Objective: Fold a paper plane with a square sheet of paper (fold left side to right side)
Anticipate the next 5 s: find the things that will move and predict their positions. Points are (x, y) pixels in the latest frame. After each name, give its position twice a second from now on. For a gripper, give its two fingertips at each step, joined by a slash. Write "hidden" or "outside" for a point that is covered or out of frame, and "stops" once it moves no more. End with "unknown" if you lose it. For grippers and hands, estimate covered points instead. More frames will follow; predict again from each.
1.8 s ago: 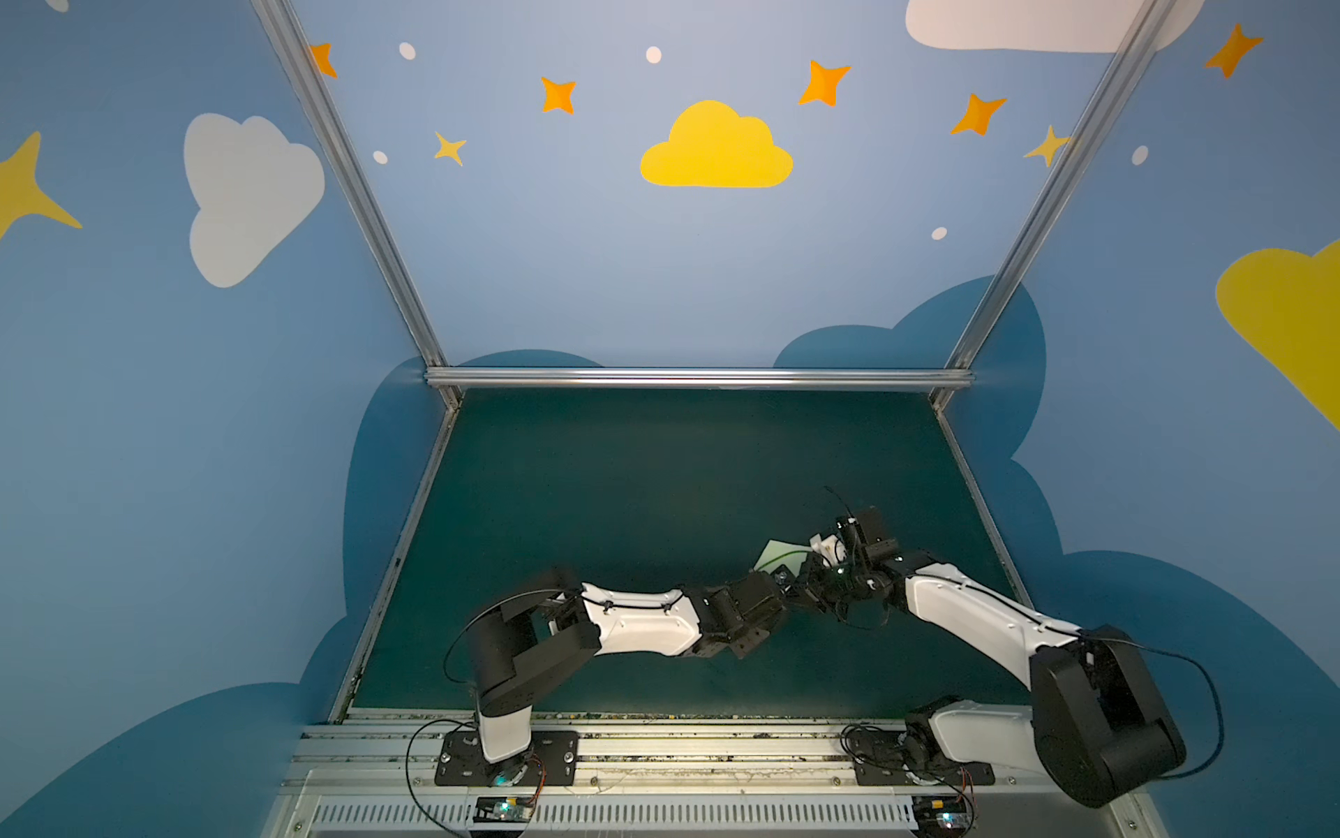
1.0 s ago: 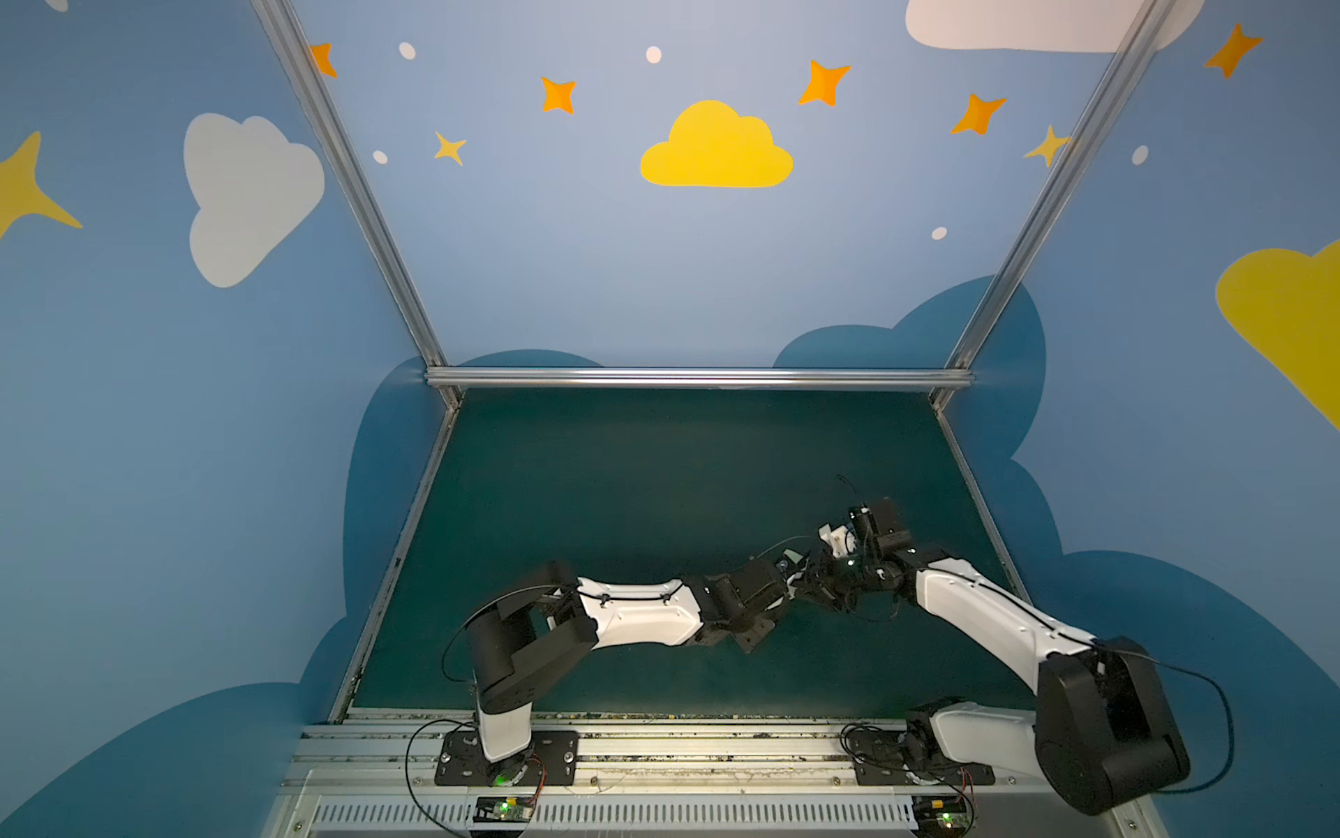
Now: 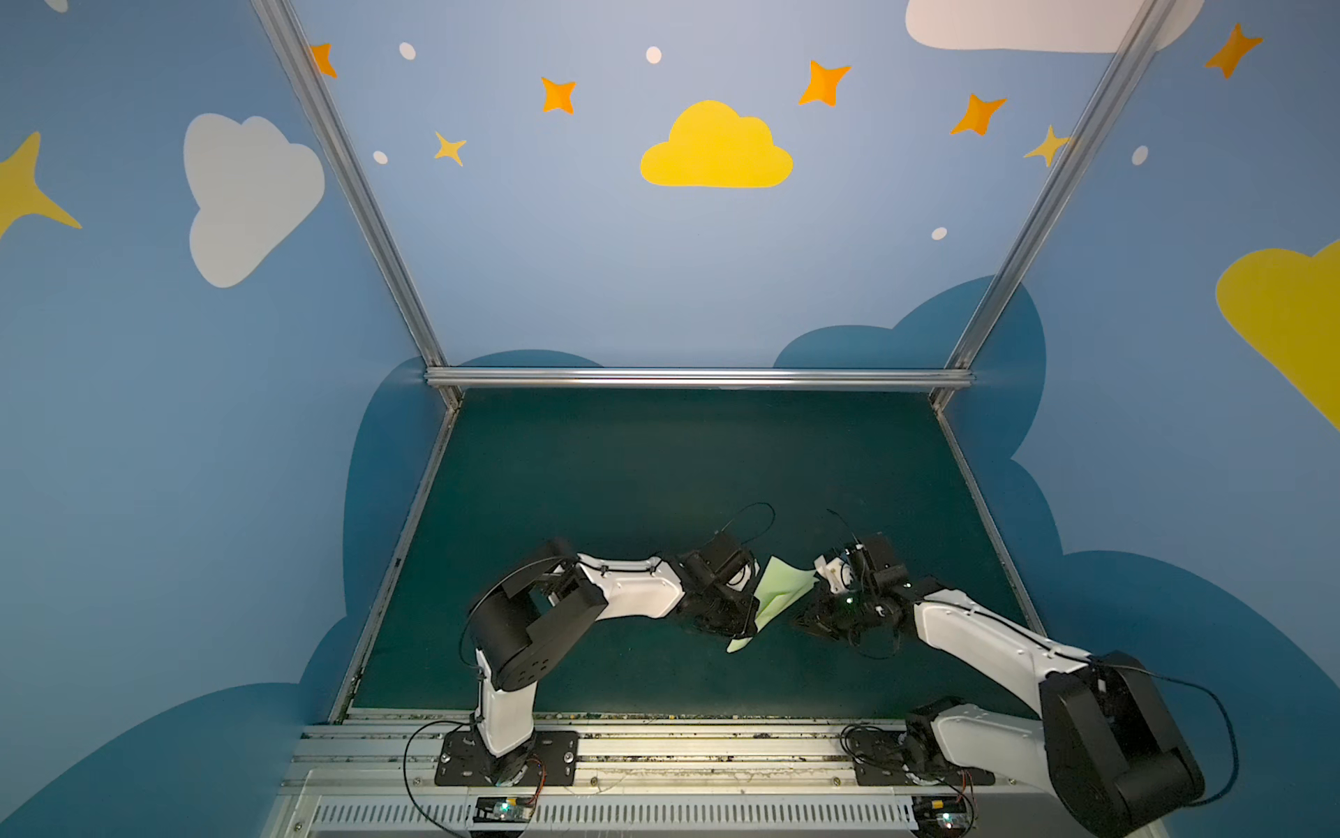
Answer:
right gripper: (798, 616)/(802, 624) (787, 611)/(791, 620) (777, 607)/(781, 615) (768, 602)/(772, 611) stops

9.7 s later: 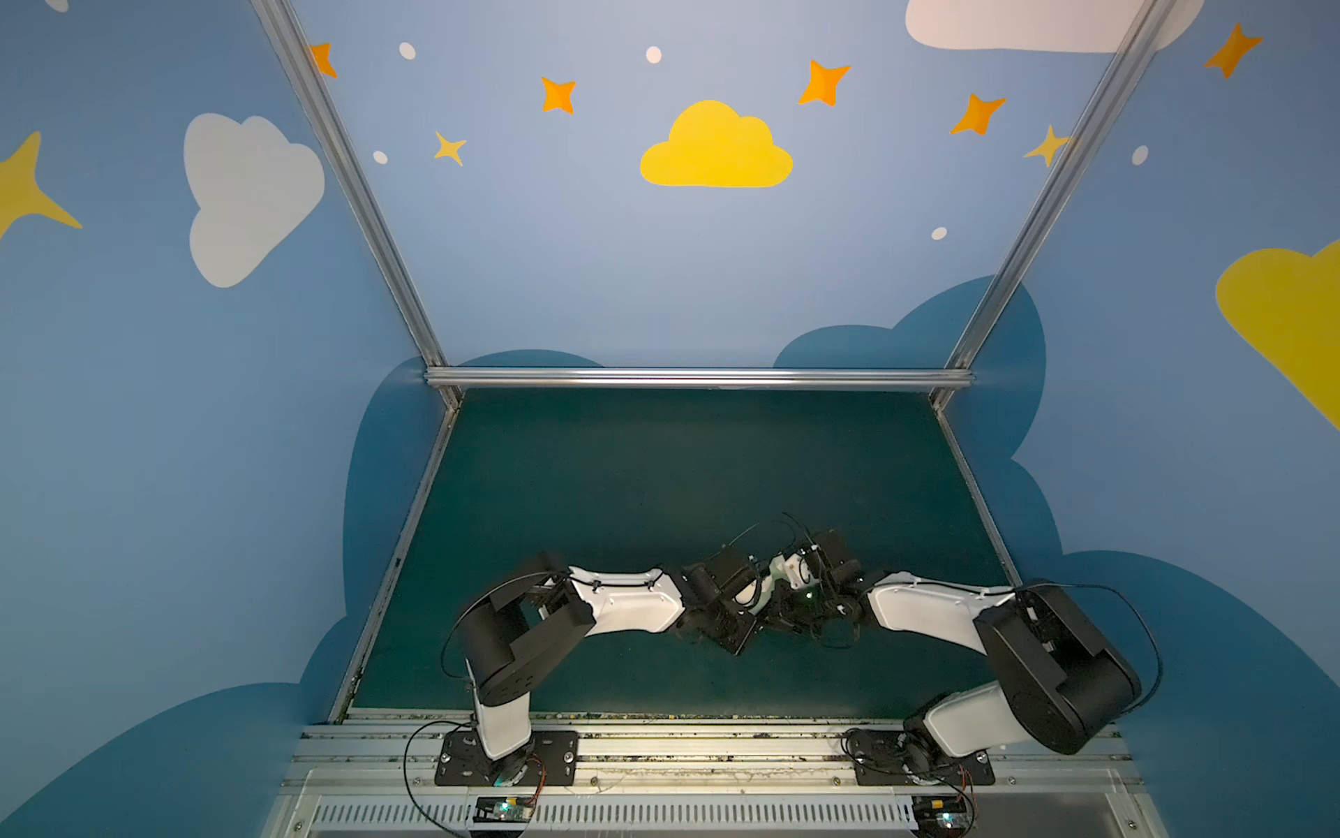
left gripper: (760, 620)/(752, 635) (735, 623)/(727, 643) (733, 626)/(726, 645) (743, 626)/(735, 645) (740, 630)/(732, 649) (732, 639)/(724, 657) (757, 622)/(746, 639) stops
right gripper: (756, 614)/(760, 622) (756, 614)/(760, 622) (756, 614)/(760, 622) (756, 614)/(760, 622) (756, 614)/(760, 622) (756, 614)/(760, 622) (756, 614)/(760, 622) (759, 614)/(763, 622) (780, 601)/(785, 609) (811, 576)/(815, 585) (780, 596)/(784, 604)

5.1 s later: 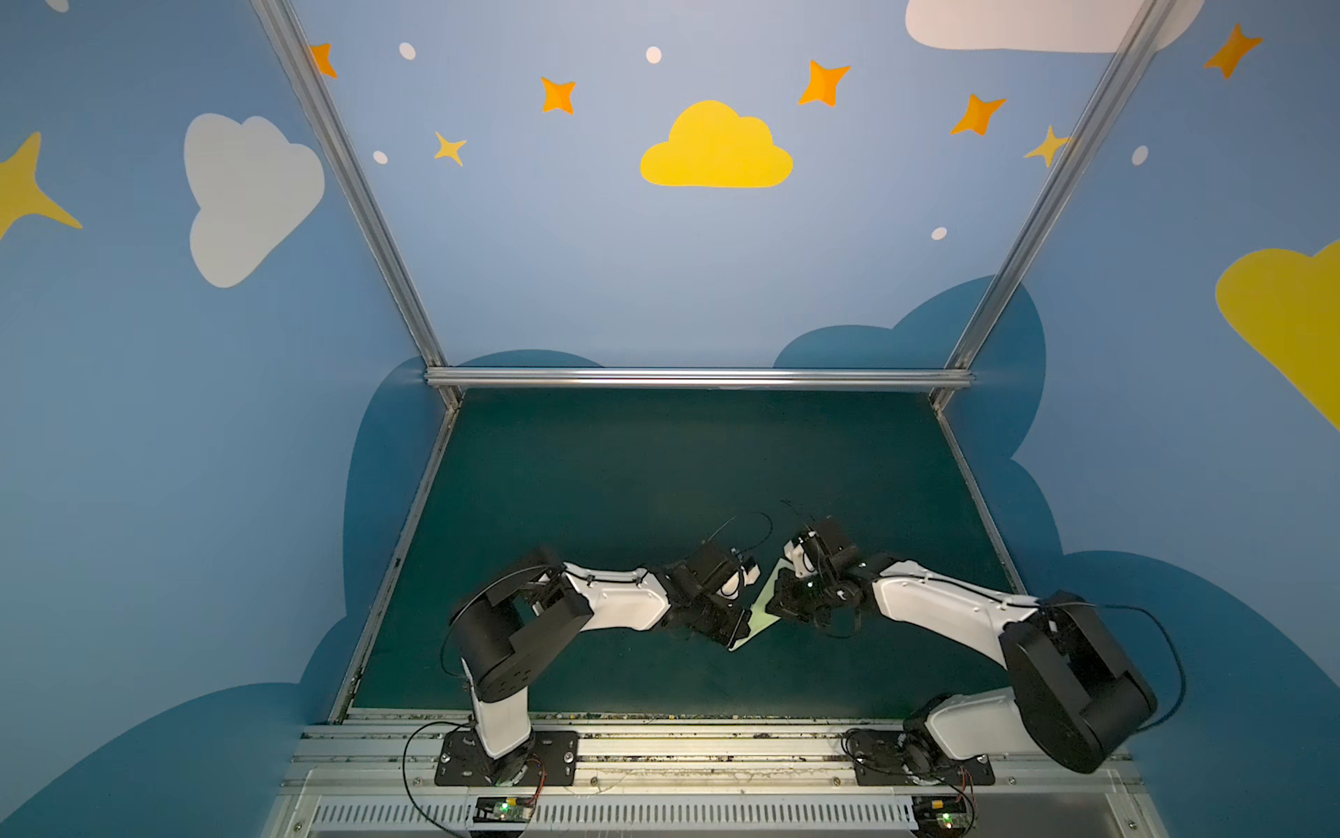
left gripper: (750, 620)/(739, 637) (750, 620)/(739, 637) (750, 620)/(739, 637) (751, 616)/(743, 631) (766, 616)/(760, 626) stops
right gripper: (766, 605)/(770, 614) (791, 593)/(796, 601) (798, 591)/(802, 599) (796, 592)/(800, 601) (791, 595)/(796, 603) (789, 590)/(793, 599) (787, 586)/(791, 594) (789, 582)/(793, 591) (810, 581)/(813, 591) (838, 577)/(840, 587) (812, 578)/(815, 588)

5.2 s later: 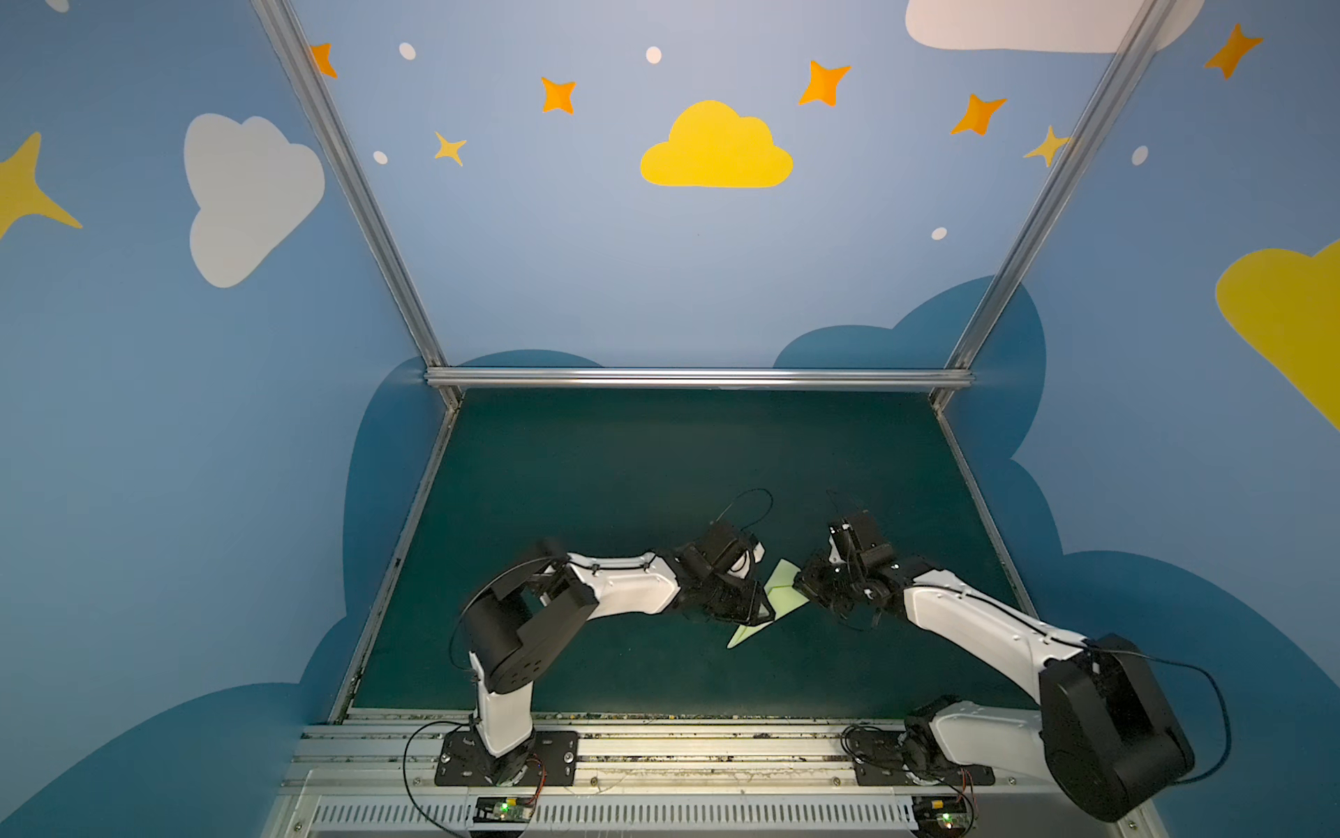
light green folded paper: (781, 595) (781, 595) (781, 599) (775, 592) (730, 575) (702, 574) stops
left gripper: (775, 612)/(768, 620) (756, 561)/(750, 574) (775, 581)/(772, 593) (772, 581)/(770, 592) (732, 567)/(728, 577) (711, 573)/(706, 581) (713, 583)/(706, 590) (721, 573)/(707, 578) (718, 576)/(701, 578) (709, 585)/(696, 587) (699, 565)/(688, 573)
right gripper: (796, 578)/(800, 589) (821, 612)/(825, 622) (815, 606)/(819, 616) (812, 606)/(817, 616) (797, 609)/(801, 618) (786, 614)/(790, 622) (784, 616)/(788, 624) (783, 616)/(787, 624) (783, 616)/(787, 624) (783, 616)/(787, 624) (798, 591)/(801, 602)

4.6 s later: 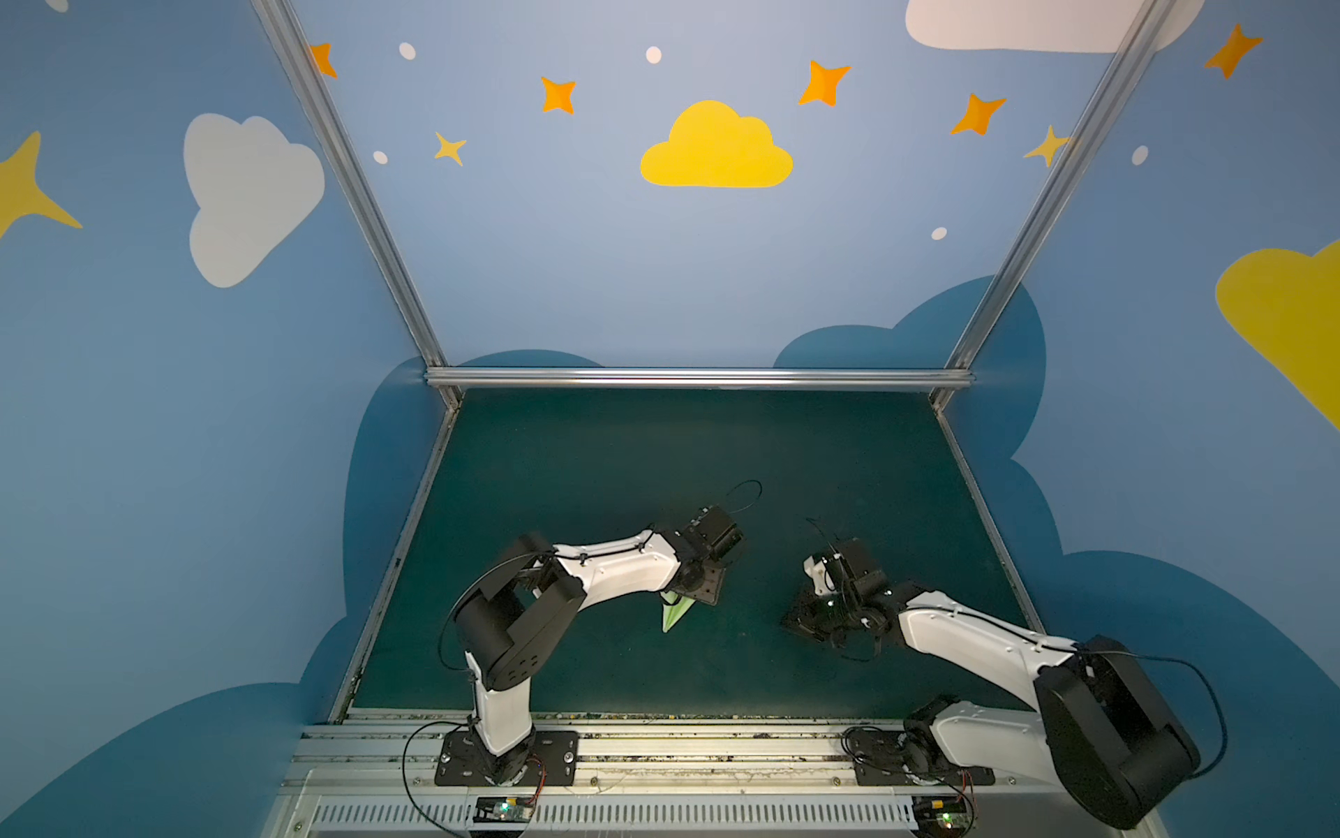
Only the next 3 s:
left gripper: (708, 587)/(695, 589) (696, 559)/(687, 569) (685, 531)/(678, 549) (602, 527)/(600, 547) (569, 529)/(567, 548) (566, 517)/(566, 534) (567, 517)/(567, 534)
right gripper: (783, 616)/(787, 624) (802, 585)/(804, 597) (821, 553)/(821, 569) (855, 543)/(853, 561) (859, 541)/(858, 558) (854, 518)/(854, 535) (852, 520)/(852, 536)

